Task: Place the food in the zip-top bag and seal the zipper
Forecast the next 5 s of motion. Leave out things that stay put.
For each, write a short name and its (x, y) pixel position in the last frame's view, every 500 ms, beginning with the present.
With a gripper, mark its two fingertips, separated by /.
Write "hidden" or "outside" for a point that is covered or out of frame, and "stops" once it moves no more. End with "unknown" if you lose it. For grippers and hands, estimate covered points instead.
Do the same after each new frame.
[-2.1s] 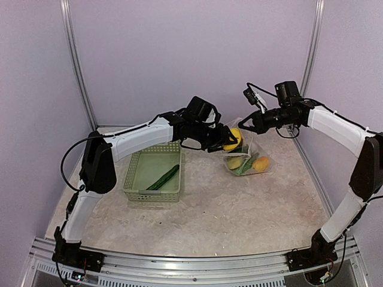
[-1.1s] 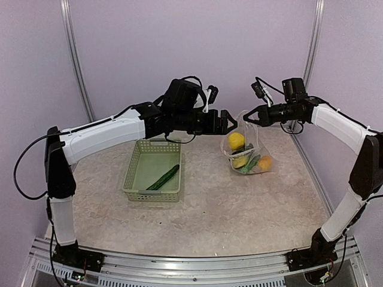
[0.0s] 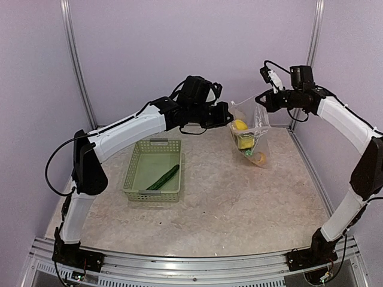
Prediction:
yellow lemon: (239, 127) (230, 134) (225, 139) (235, 129) (245, 131) (240, 136) (236, 141) (235, 144) stops
green cucumber: (163, 178) (163, 178) (163, 178) (163, 178) (163, 178) (163, 178) (163, 178) (163, 178) (163, 178) (163, 178) (164, 166)
clear zip-top bag with produce: (249, 133) (241, 140) (239, 145) (248, 130) (255, 128) (252, 137) (248, 145) (246, 148) (245, 150) (244, 150) (245, 144)
robot's left gripper: (232, 120)/(233, 120) (230, 126)/(230, 126) (228, 135)/(228, 135) (229, 124)/(229, 124) (222, 125)/(234, 123) (175, 142)/(195, 139) (152, 162)/(171, 162) (146, 185)/(159, 187) (146, 188)/(156, 190) (142, 188)/(152, 192) (145, 194)/(150, 196)
robot's right gripper: (257, 100)/(257, 100) (255, 119)/(259, 117) (252, 139)/(257, 136) (261, 113)/(261, 113) (270, 106)/(270, 106) (269, 96)/(270, 96) (258, 123)/(258, 123) (254, 133)/(254, 132) stops

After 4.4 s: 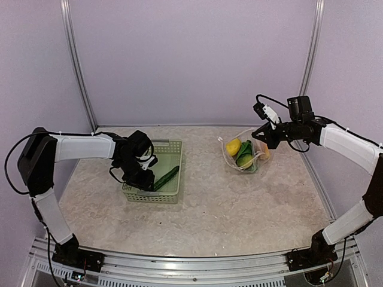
yellow lemon: (233, 146) (233, 144) (233, 141) (230, 140) (223, 145) (221, 152) (223, 155) (221, 155) (219, 158) (219, 159) (220, 165)
green cucumber: (163, 179) (164, 167) (165, 155) (178, 150) (206, 158) (215, 166) (218, 159) (225, 159) (225, 161) (227, 160) (230, 164)
clear zip-top bag with produce: (244, 151) (245, 144) (246, 138) (244, 137) (238, 147) (237, 158) (235, 161) (234, 163) stops
robot's left gripper: (143, 188)/(153, 191) (144, 194)/(150, 196) (150, 180)/(154, 182) (168, 160)/(172, 161) (198, 173)/(202, 172) (207, 182)/(210, 180) (214, 165)/(217, 162) (222, 167)/(225, 164) (223, 166)/(226, 163) (207, 157)/(221, 143) (190, 149)/(207, 156)
robot's right gripper: (253, 135)/(253, 135) (253, 135)/(253, 135) (256, 125)/(256, 125) (255, 109)/(255, 109) (237, 124)/(237, 123) (237, 140)/(237, 140) (236, 146)/(237, 146) (234, 148)/(234, 148) (230, 155)/(230, 155) (234, 149)/(234, 149) (245, 143)/(245, 143)

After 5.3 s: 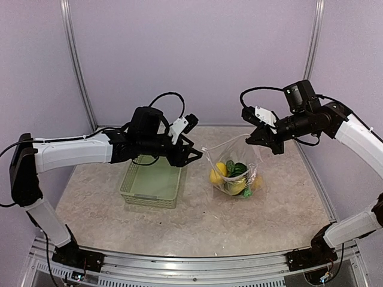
yellow lemon: (218, 173) (222, 179) (229, 180) (228, 178) (225, 176) (218, 168) (211, 161) stops
green cucumber: (231, 169) (237, 168) (247, 160) (248, 158) (246, 157) (238, 156) (227, 162) (228, 157) stops
clear zip-top bag with produce: (235, 169) (239, 167) (245, 163) (243, 160) (242, 158) (238, 153) (230, 164) (228, 160) (228, 158) stops
robot's left gripper: (194, 146)/(201, 156) (217, 153)/(220, 162) (217, 150)/(220, 161) (230, 162)/(234, 176) (232, 154)/(234, 158) (223, 147)/(223, 147) (216, 146)/(216, 146) (220, 138)/(220, 138) (220, 138)/(220, 138) (203, 136)/(210, 142) (206, 128)/(211, 135)
robot's right gripper: (247, 141)/(247, 141) (249, 136)/(249, 136) (251, 129)/(251, 128) (250, 125)/(251, 125) (250, 124)/(250, 124) (252, 117)/(254, 112) (251, 141)/(251, 133) (239, 155)/(241, 144) (230, 142)/(231, 138) (227, 138)/(227, 138) (227, 140)/(227, 140)

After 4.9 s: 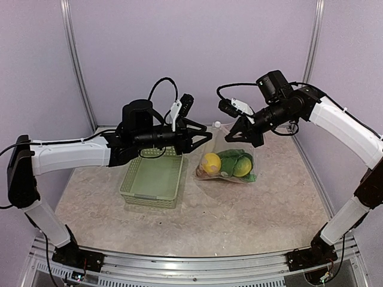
yellow lemon: (211, 163) (210, 164) (210, 164) (210, 164) (209, 165) (207, 164) (205, 163) (204, 163) (203, 161) (202, 159) (202, 154)
green cucumber: (229, 154) (229, 155) (229, 155) (228, 155) (227, 155) (225, 158) (223, 160) (222, 159) (219, 150) (217, 145) (216, 142)
clear zip-top bag with produce: (227, 155) (227, 156) (227, 156) (226, 156) (228, 157) (228, 158) (227, 160) (226, 159) (223, 152) (221, 147) (223, 141)
robot's left gripper: (206, 129)/(211, 136) (210, 128)/(213, 133) (214, 132)/(215, 134) (216, 132)/(217, 134) (216, 132)/(216, 132) (214, 135)/(214, 135) (213, 135)/(213, 135) (211, 132)/(211, 132) (200, 126)/(200, 126) (192, 121)/(193, 121) (193, 120)/(193, 120)
robot's right gripper: (227, 140)/(227, 140) (227, 141)/(227, 141) (227, 141)/(227, 141) (225, 140)/(225, 140) (225, 133)/(226, 131) (212, 130)/(214, 120) (210, 130)/(211, 125) (212, 128)/(213, 127) (225, 127)/(225, 126) (254, 124)/(254, 122) (264, 127)/(265, 126)

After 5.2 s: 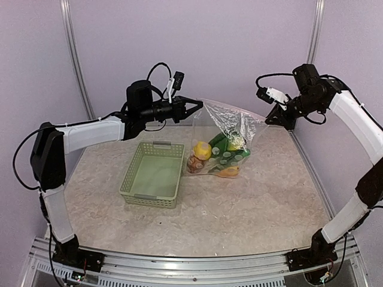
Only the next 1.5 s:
yellow lemon: (202, 151) (223, 140) (230, 154) (226, 166)
green cucumber: (215, 141) (236, 134) (240, 153) (236, 161)
clear zip-top bag with produce: (224, 139) (237, 141) (243, 162) (242, 170)
robot's left gripper: (201, 104)/(201, 104) (202, 99)/(203, 99) (196, 141)/(203, 146) (135, 96)/(153, 89)
robot's right gripper: (267, 122)/(268, 121) (270, 106)/(271, 104) (270, 145)/(278, 125) (276, 106)/(297, 98)

